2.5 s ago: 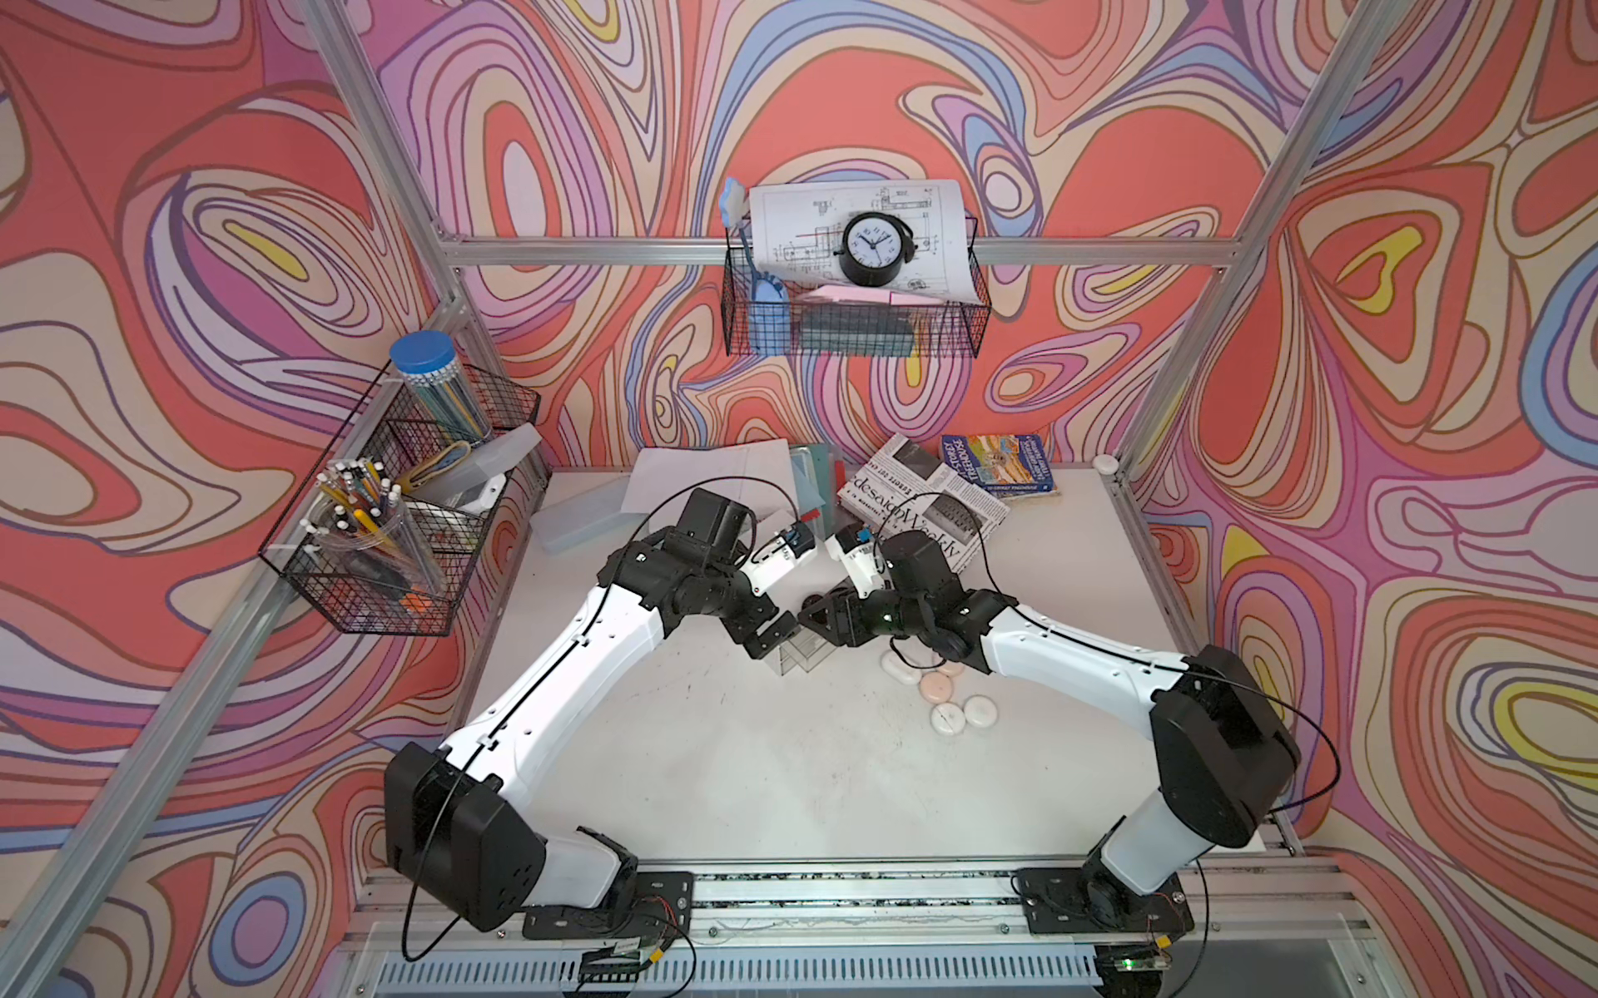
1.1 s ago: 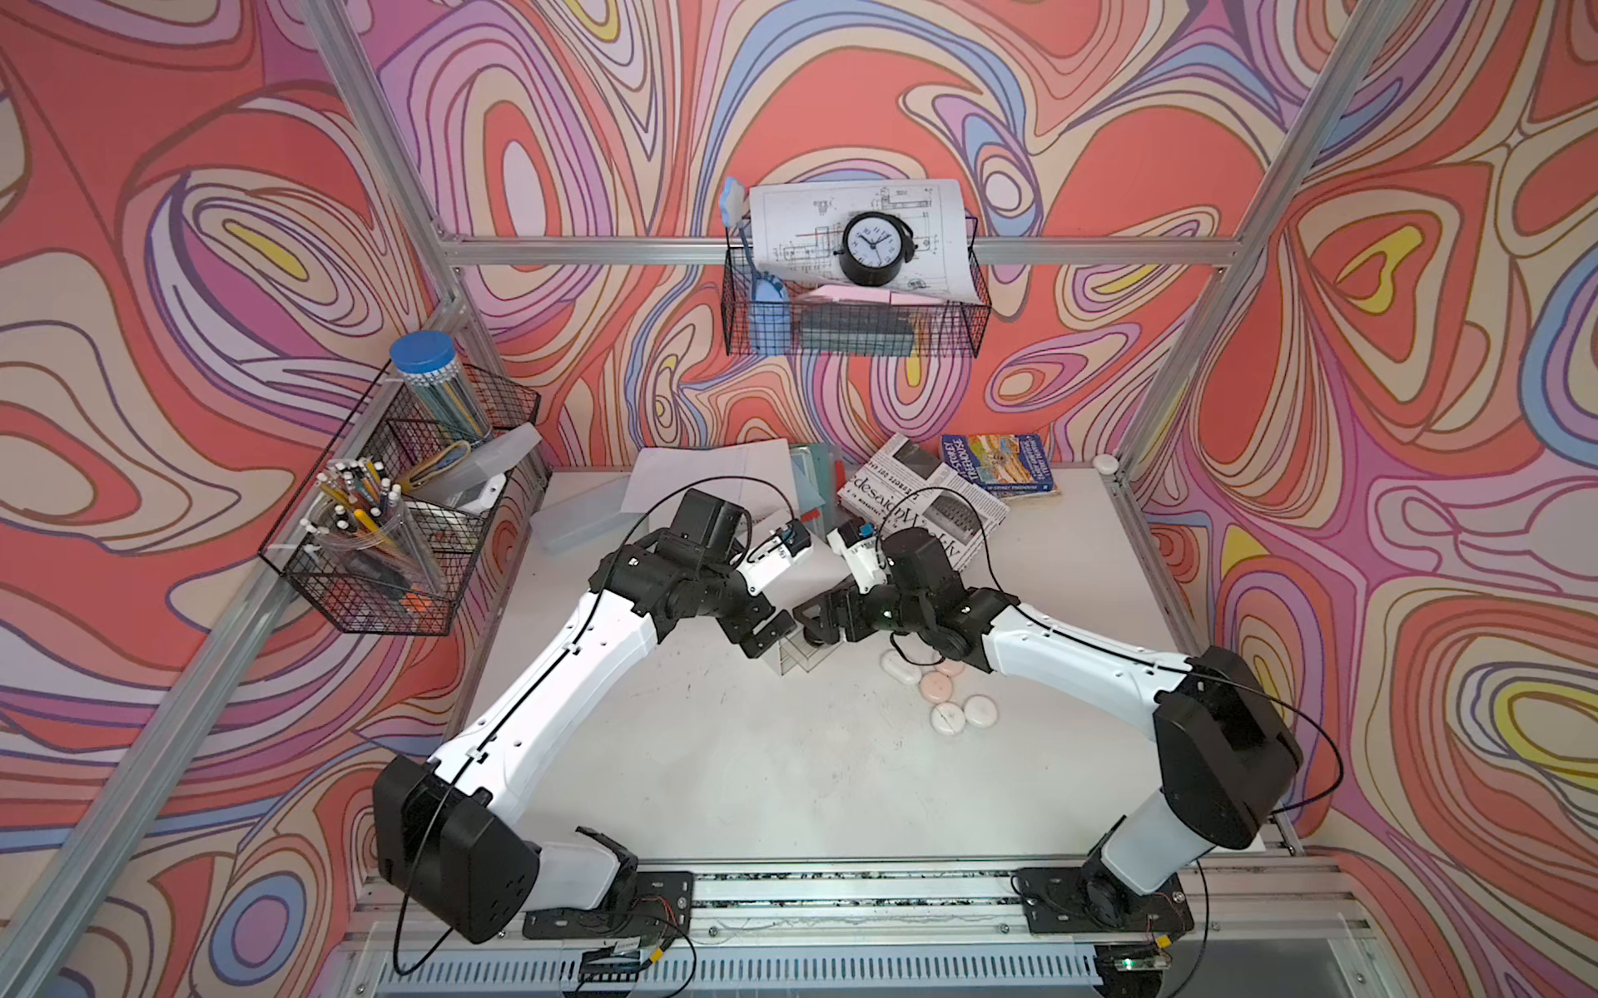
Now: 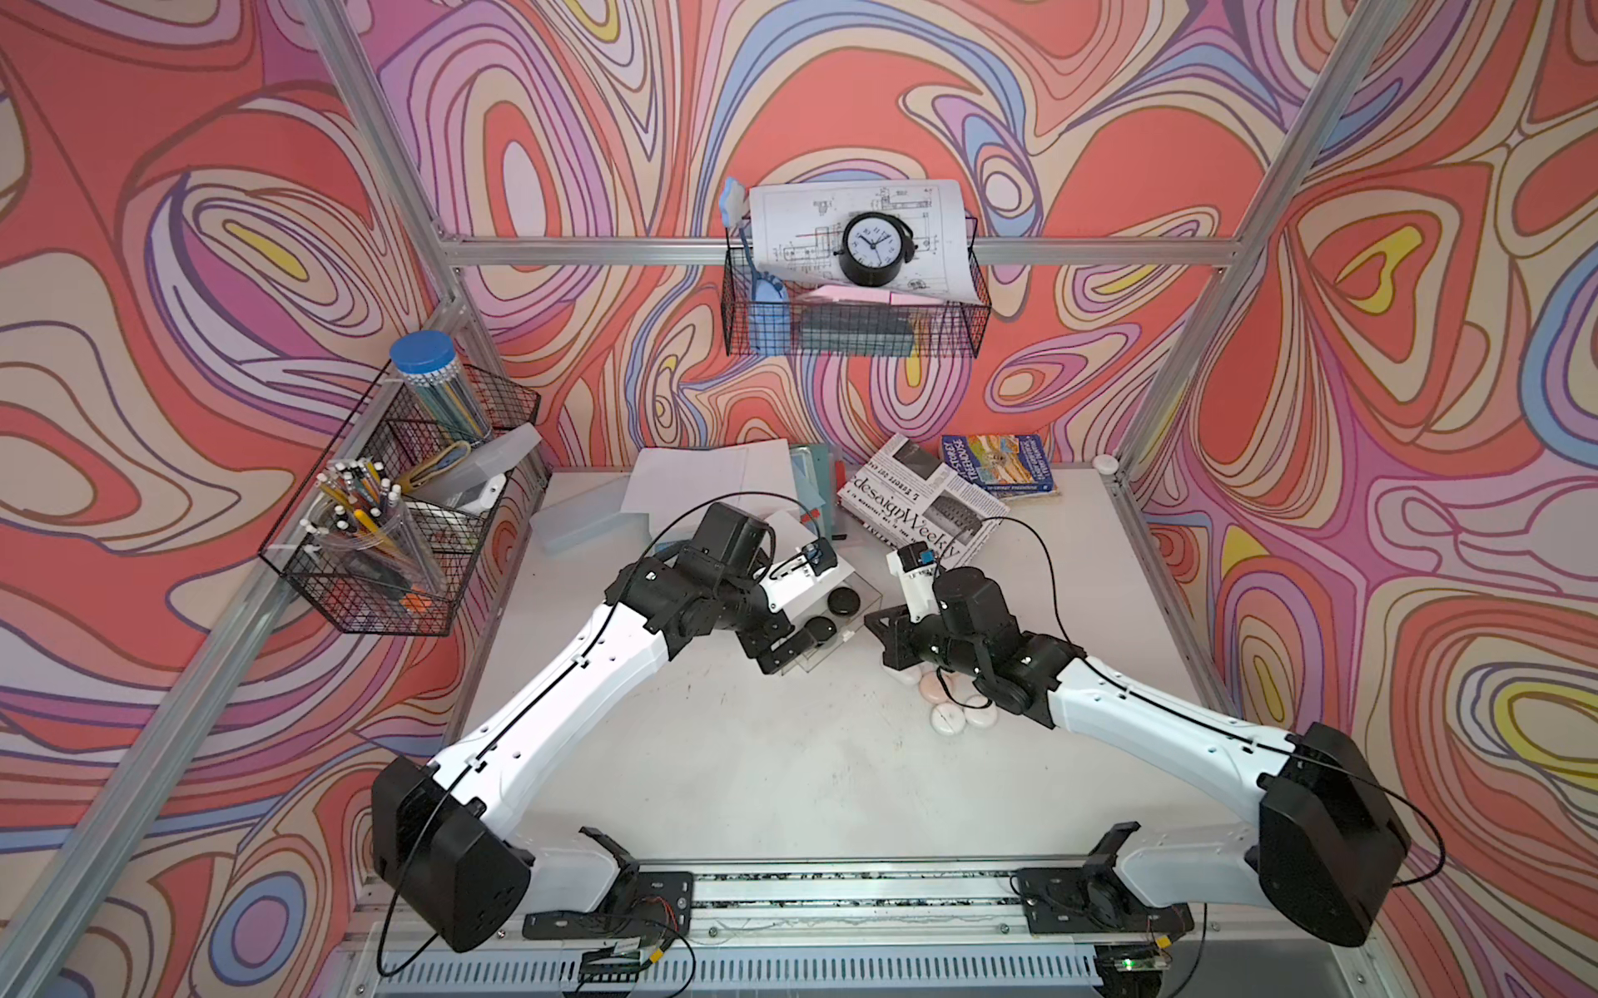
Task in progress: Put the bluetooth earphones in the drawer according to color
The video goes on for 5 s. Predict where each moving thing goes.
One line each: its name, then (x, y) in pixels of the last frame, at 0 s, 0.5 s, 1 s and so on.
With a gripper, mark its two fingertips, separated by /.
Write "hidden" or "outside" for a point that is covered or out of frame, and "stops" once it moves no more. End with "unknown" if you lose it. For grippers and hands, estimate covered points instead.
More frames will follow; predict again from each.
clear plastic drawer: (819, 626) (814, 622) (807, 614) (798, 603) (794, 599) (794, 599) (794, 599) (794, 599) (794, 599) (794, 599) hidden
right gripper: (871, 634)/(866, 619) (860, 632)/(856, 618) (842, 624)/(839, 611) (834, 617)/(834, 606) (838, 618)/(838, 608) (849, 626)/(849, 616) (839, 634)/(839, 624) (834, 633)/(835, 622) stops

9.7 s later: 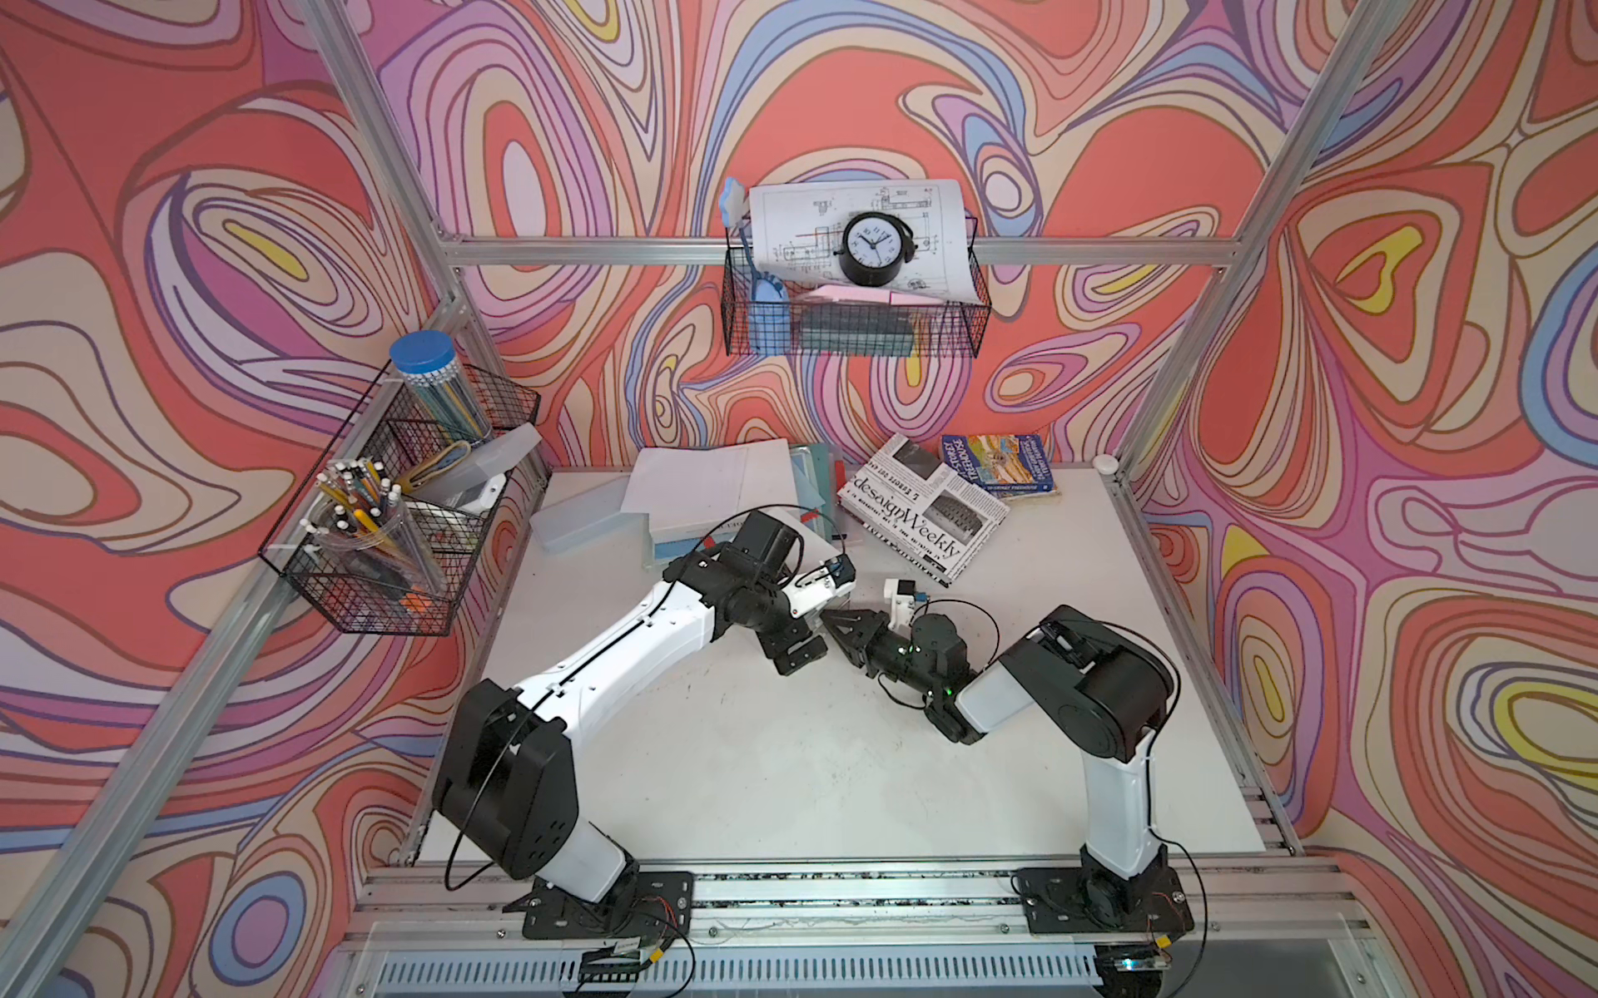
clear plastic drawer: (804, 606) (804, 606) (804, 606) (804, 606) (804, 606) (804, 606) (811, 611) (824, 622) stops
right gripper: (822, 626)/(829, 609) (820, 627)/(827, 611) (818, 628)/(825, 614) (816, 629)/(824, 617) (816, 628)/(823, 618) (816, 627)/(822, 620) (823, 631)/(827, 626) (840, 646)/(843, 641) (848, 655)/(852, 648) (866, 646)/(862, 628) (888, 634)/(872, 602)

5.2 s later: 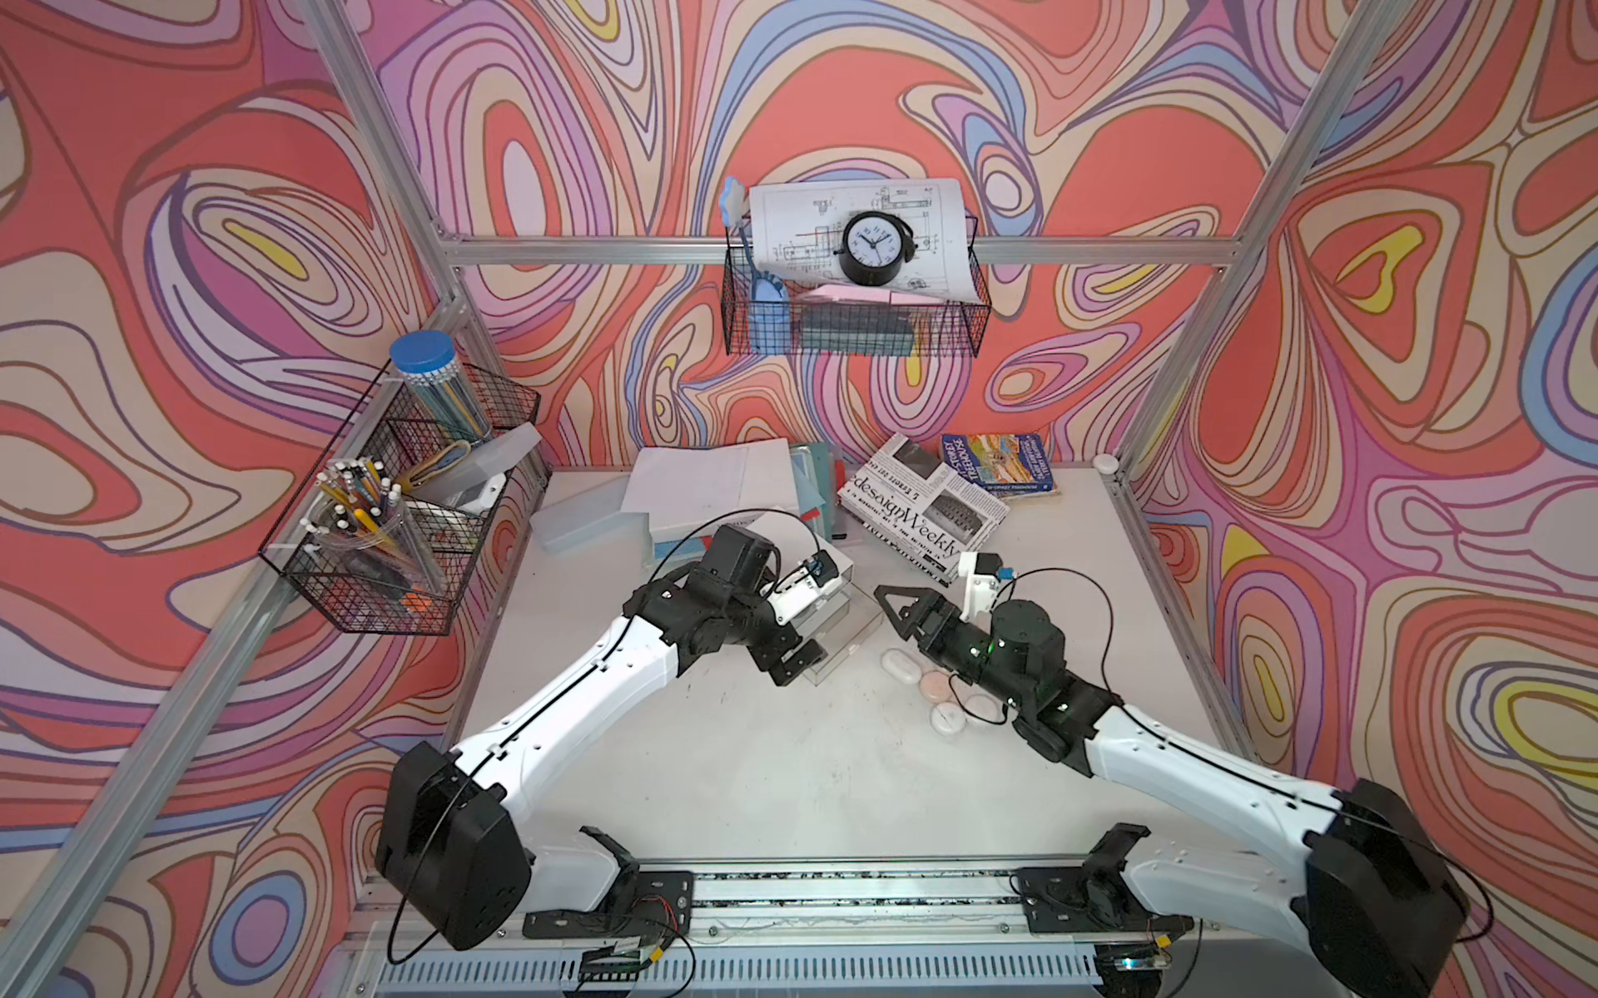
left gripper: (782, 684)/(822, 654) (798, 683)/(839, 650) (811, 698)/(850, 669) (811, 701)/(848, 673) (809, 701)/(846, 671) (809, 701)/(846, 671) (807, 703)/(845, 673) (801, 700)/(839, 669) (786, 690)/(825, 658) (772, 681)/(812, 646) (767, 685)/(807, 652)
right gripper: (896, 629)/(876, 591) (952, 656)/(947, 623) (973, 708)/(984, 680) (968, 718)/(991, 697) (966, 716)/(996, 706) (969, 716)/(996, 709) (972, 716)/(996, 709) (960, 700)/(978, 690) (925, 660)/(933, 644) (891, 619)/(888, 598) (850, 613)/(853, 591)

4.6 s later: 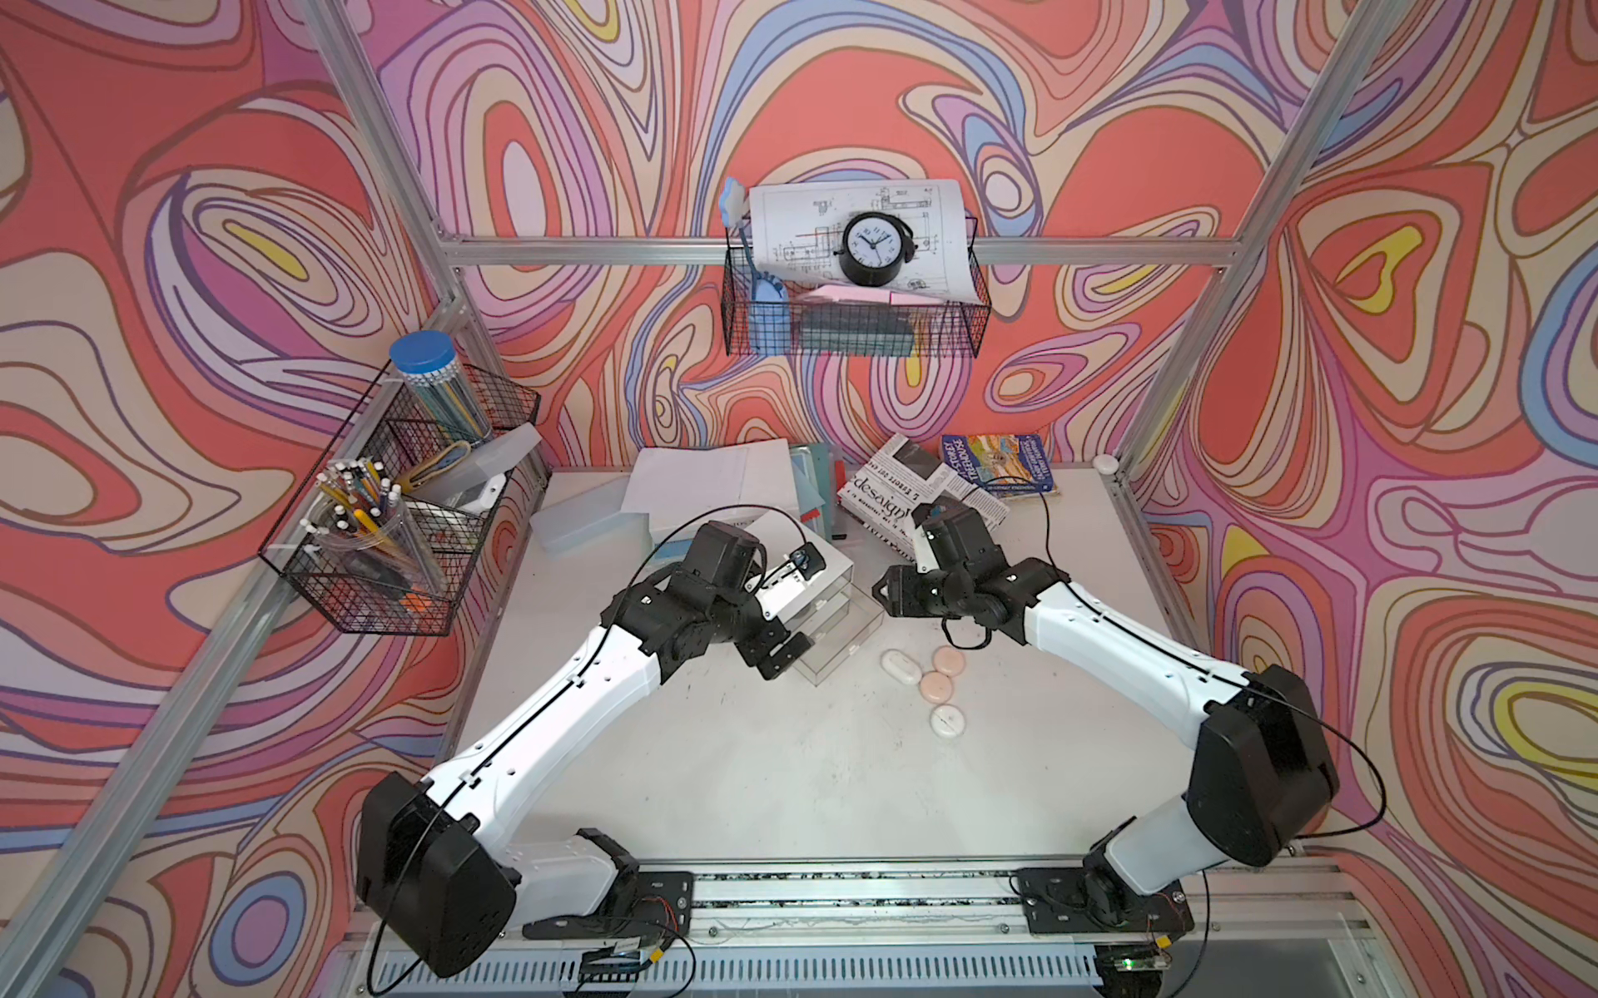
left gripper: (769, 679)/(809, 644) (767, 686)/(807, 654) (765, 684)/(805, 652) (764, 684)/(804, 651) (764, 684)/(804, 651) (774, 693)/(815, 662) (790, 708)/(833, 680) (809, 717)/(853, 691) (808, 727)/(852, 704) stops
right gripper: (884, 611)/(879, 589) (842, 614)/(846, 591) (843, 622)/(851, 600) (844, 626)/(854, 604) (839, 626)/(852, 601) (858, 642)/(870, 614) (894, 669)/(902, 640) (924, 724)/(948, 699) (927, 734)/(960, 713) (932, 730)/(959, 714) (930, 706)/(950, 689)

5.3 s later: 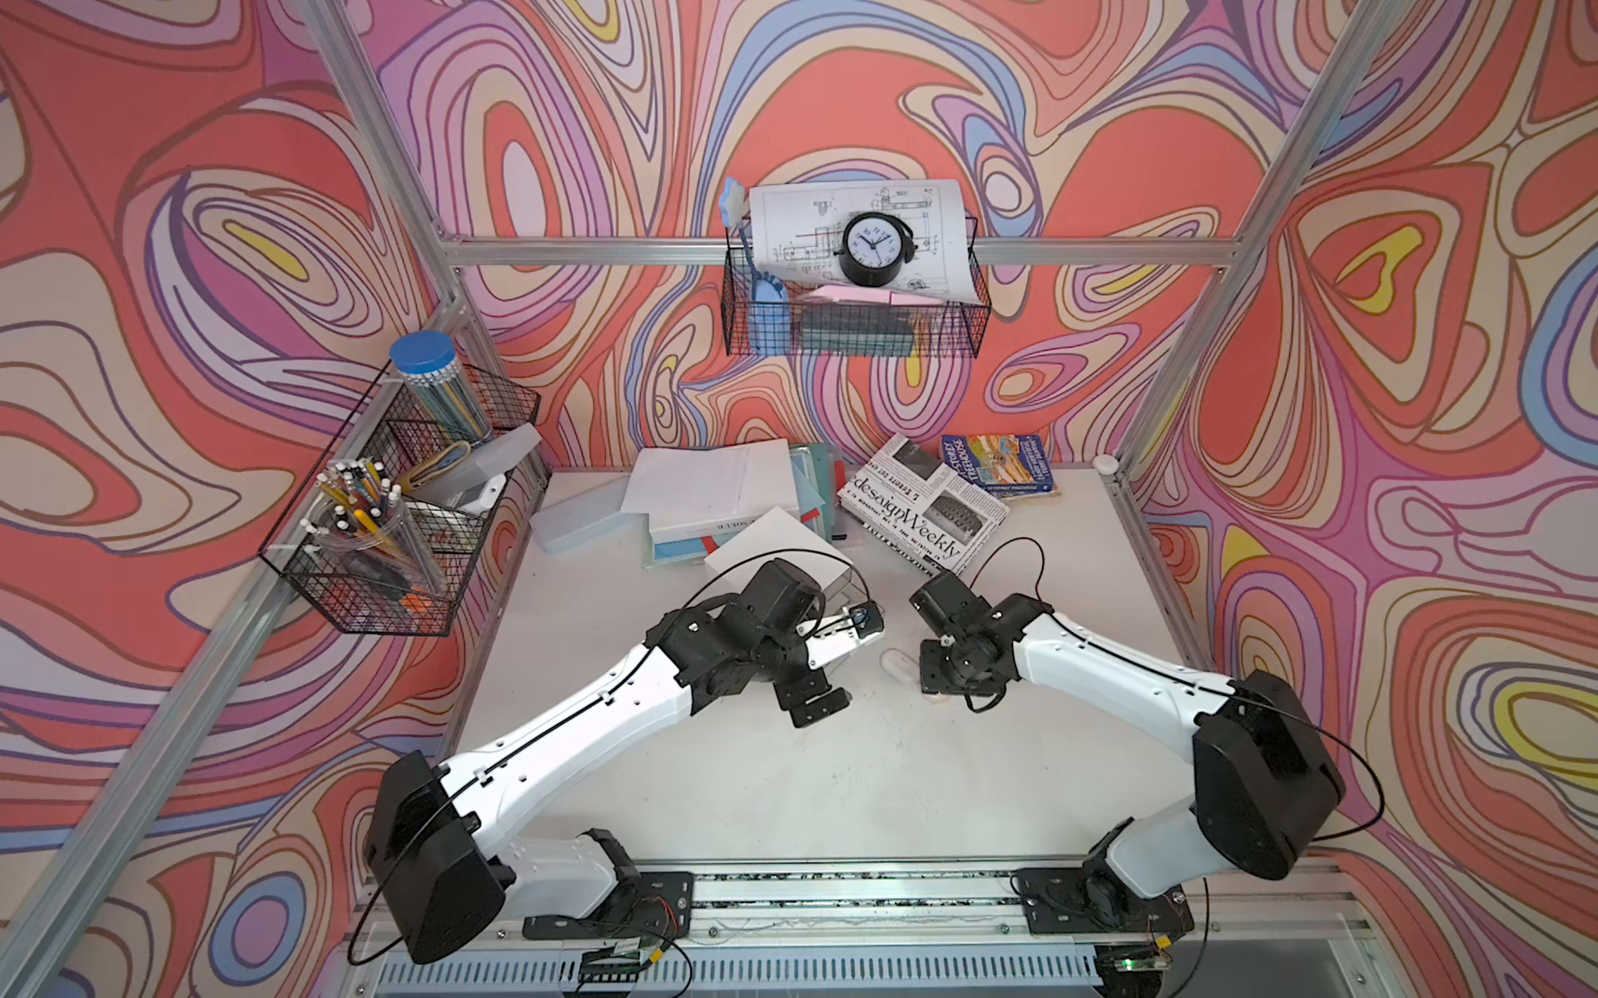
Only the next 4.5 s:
left gripper: (799, 724)/(846, 701) (772, 694)/(814, 661) stops
right gripper: (926, 689)/(944, 671) (881, 621)/(886, 599) (846, 619)/(851, 596) (835, 624)/(843, 602) (823, 629)/(834, 608) (824, 631)/(834, 601) (864, 644)/(864, 614) (886, 679)/(894, 649) stops

